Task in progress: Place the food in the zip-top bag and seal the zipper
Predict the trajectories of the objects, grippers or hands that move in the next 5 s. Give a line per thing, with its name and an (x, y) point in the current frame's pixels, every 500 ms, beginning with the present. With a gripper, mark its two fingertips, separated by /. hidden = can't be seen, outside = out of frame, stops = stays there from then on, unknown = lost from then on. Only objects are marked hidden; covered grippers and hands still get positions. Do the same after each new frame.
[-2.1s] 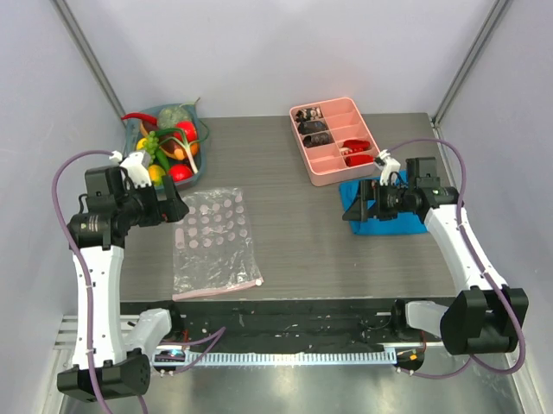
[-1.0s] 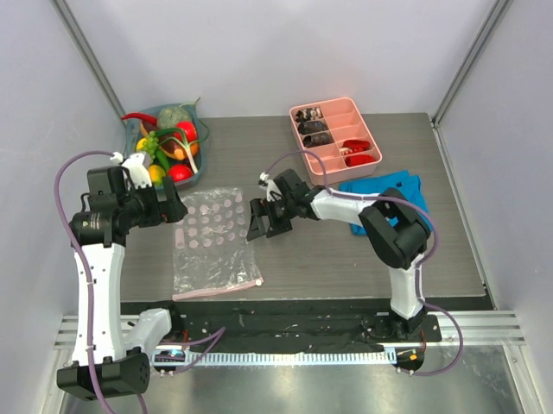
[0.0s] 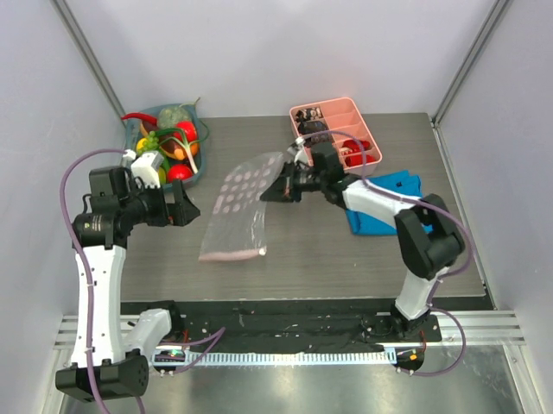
clear dotted zip-top bag: (241, 210) (255, 210) (262, 207) (267, 204) (275, 203) (279, 209) (280, 217) (280, 211) (276, 200) (277, 185) (275, 188)
robot's left gripper: (171, 210)/(199, 211) (200, 213)/(220, 236) (224, 229)/(235, 255) (239, 229)/(246, 244) (246, 203)/(246, 203) (255, 222)/(255, 222) (248, 211)/(248, 211) (252, 199)/(252, 199) (250, 199)/(250, 199) (236, 184)/(236, 184) (215, 184)/(235, 181)
robot's right gripper: (261, 200)/(261, 200) (271, 192)/(271, 192) (275, 187)/(275, 187) (275, 187)/(275, 187) (289, 152)/(300, 162) (319, 172)/(335, 170) (272, 197)/(290, 192) (244, 208)/(261, 195) (266, 190)/(266, 190) (294, 182)/(294, 182) (296, 178)/(296, 178)

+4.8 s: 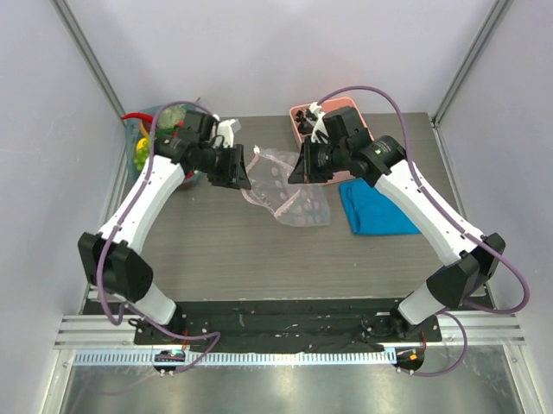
clear dotted zip-top bag: (287, 188) (263, 185) (269, 178) (281, 172) (291, 168) (293, 168) (293, 168) (293, 168) (291, 168) stops
green onion: hidden (185, 144) (185, 144) (185, 144) (185, 144) (185, 144) (187, 141) (185, 141) (181, 137) (180, 144) (175, 154)
robot's left gripper: (238, 186)/(250, 186) (186, 160)/(211, 156) (224, 159)/(242, 159) (175, 147)/(198, 144) (165, 162)/(182, 161) (168, 148)/(183, 147) (170, 151)/(183, 149) (174, 156)/(178, 156) (166, 145)/(170, 144) (167, 151)/(171, 149) (164, 156)/(168, 154)
robot's right gripper: (292, 180)/(292, 180) (289, 172)/(289, 172) (297, 168)/(297, 168) (305, 161)/(305, 161) (314, 158)/(314, 158) (316, 159)/(316, 159) (316, 159)/(316, 159) (316, 159)/(316, 159) (314, 160)/(314, 160) stops

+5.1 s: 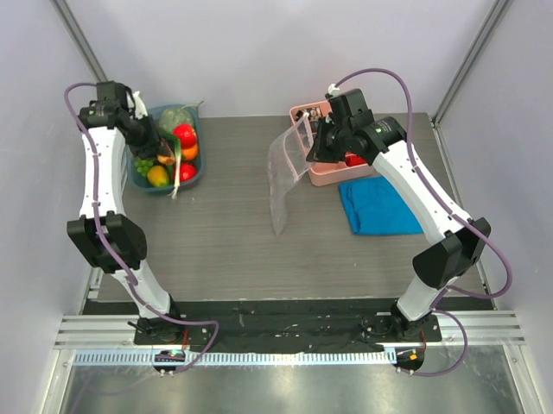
clear dotted zip-top bag: (288, 168) (288, 168) (273, 160) (282, 163) (280, 168) (273, 171) (269, 176) (258, 178) (259, 180) (262, 183) (263, 182)
red meat slab with orange rind: (156, 147) (158, 143) (188, 113) (210, 130) (218, 160) (223, 163) (240, 172) (240, 173) (244, 178) (258, 192) (263, 197)
green onion: (175, 155) (190, 145) stops
robot's left gripper: (163, 156)/(167, 154) (162, 149)/(165, 146) (180, 132)/(181, 131) (188, 149)/(188, 148) (198, 177)/(197, 175) (205, 175)/(204, 172) (226, 188)/(229, 187) (236, 184)/(239, 183) (247, 185)/(251, 184) (237, 185)/(266, 185) (220, 160)/(242, 174)
robot's right gripper: (309, 159)/(309, 159) (309, 159)/(309, 159) (287, 150)/(287, 150) (289, 150)/(289, 150) (276, 157)/(276, 157) (267, 156)/(267, 156) (257, 164)/(257, 164) (249, 166)/(249, 166) (244, 165)/(244, 165) (246, 154)/(246, 154) (259, 155)/(259, 155)

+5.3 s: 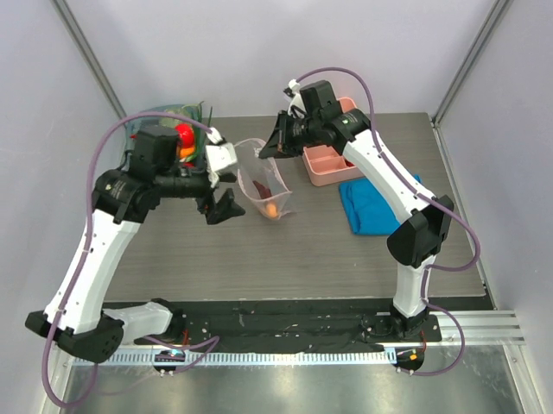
clear dotted zip-top bag: (263, 180) (265, 182) (274, 186) (278, 195) (284, 182) (286, 177) (285, 178) (285, 178) (283, 179) (269, 193) (267, 207)
red meat slab with orange rind: (264, 198) (268, 200) (276, 210) (279, 222) (288, 204) (294, 198) (296, 201) (296, 201) (295, 203) (275, 217) (273, 228)
green onion: (194, 143) (194, 143) (194, 143) (194, 143) (194, 143) (194, 143) (194, 143) (194, 143) (187, 117) (206, 93) (252, 95)
robot's left gripper: (238, 181)/(247, 211) (259, 204)/(259, 218) (266, 171)/(266, 171) (269, 193)/(272, 201) (198, 135)/(218, 142) (179, 135)/(198, 132) (187, 120)/(207, 118) (199, 122)/(203, 122) (193, 87)/(195, 87) (203, 45)/(204, 45) (242, 45)/(242, 46)
robot's right gripper: (261, 157)/(261, 157) (265, 160)/(265, 160) (275, 139)/(275, 139) (284, 170)/(284, 170) (290, 154)/(290, 154) (289, 158)/(289, 158) (287, 157)/(287, 157) (288, 156)/(288, 156) (284, 159)/(284, 159) (272, 172)/(272, 172) (268, 188)/(268, 188)

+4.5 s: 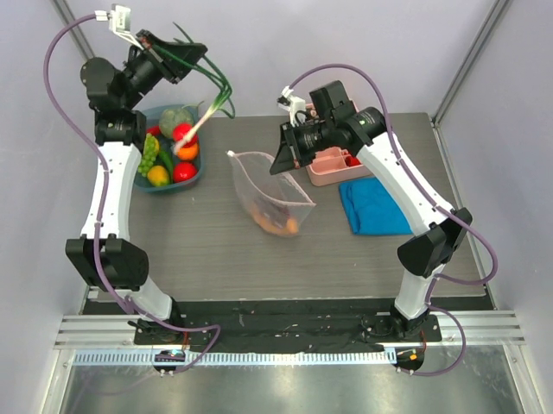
clear dotted zip-top bag: (269, 194) (267, 207) (269, 208) (267, 208) (268, 214) (266, 215) (265, 217) (266, 218) (261, 218) stops
red meat slab with orange rind: (274, 217) (273, 228) (274, 233) (270, 230) (270, 233) (270, 234) (269, 234) (268, 235) (266, 232) (264, 228) (261, 228)
green onion: (207, 92) (253, 96) (276, 116) (292, 156) (278, 184) (269, 197) (265, 195) (262, 197) (265, 211) (257, 218) (256, 218)
robot's left gripper: (203, 45)/(204, 45) (242, 45)/(242, 46) (266, 68)/(266, 69) (302, 119)/(301, 121) (285, 165)/(285, 167) (271, 175)/(271, 177) (270, 169)/(270, 172) (267, 177)/(267, 179) (284, 195)/(283, 197) (279, 217)/(279, 219) (270, 221)/(270, 222)
robot's right gripper: (272, 172)/(272, 172) (268, 188)/(268, 188) (268, 186)/(268, 186) (265, 187)/(265, 187) (265, 189)/(265, 189) (264, 198)/(264, 198) (264, 200)/(264, 200) (264, 201)/(264, 201) (261, 201)/(261, 201) stops

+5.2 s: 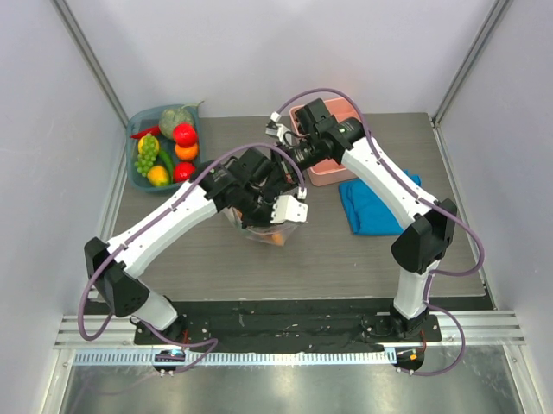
clear dotted zip-top bag: (262, 215) (264, 205) (267, 199) (284, 183) (278, 186) (279, 186) (282, 182) (283, 182) (285, 186) stops
red meat slab with orange rind: (260, 228) (269, 224) (275, 225) (291, 203) (287, 206) (288, 207) (289, 204) (290, 204) (293, 207) stops
green onion: (257, 217) (251, 209) (249, 199) (269, 174) (261, 171) (261, 171) (264, 166) (265, 166) (266, 173) stops
red apple: (184, 135) (184, 135) hidden (184, 135) (184, 135) (183, 138) (173, 154) (162, 157) (161, 158) (162, 155) (188, 123)
robot's left gripper: (270, 225)/(269, 227) (274, 198)/(273, 231) (223, 137)/(240, 157) (170, 126)/(194, 122) (159, 113)/(184, 108) (160, 118)/(185, 116) (165, 139)/(179, 138) (152, 131)/(176, 126) (147, 149)/(173, 146) (154, 158)/(171, 156) (164, 127)/(181, 123)
robot's right gripper: (262, 198)/(262, 198) (257, 187)/(257, 187) (266, 173)/(266, 173) (285, 157)/(285, 157) (273, 159)/(273, 159) (274, 158)/(274, 158) (282, 154)/(282, 154) (285, 155)/(285, 155) (286, 162)/(286, 162) (284, 163)/(284, 163) (277, 164)/(277, 164)

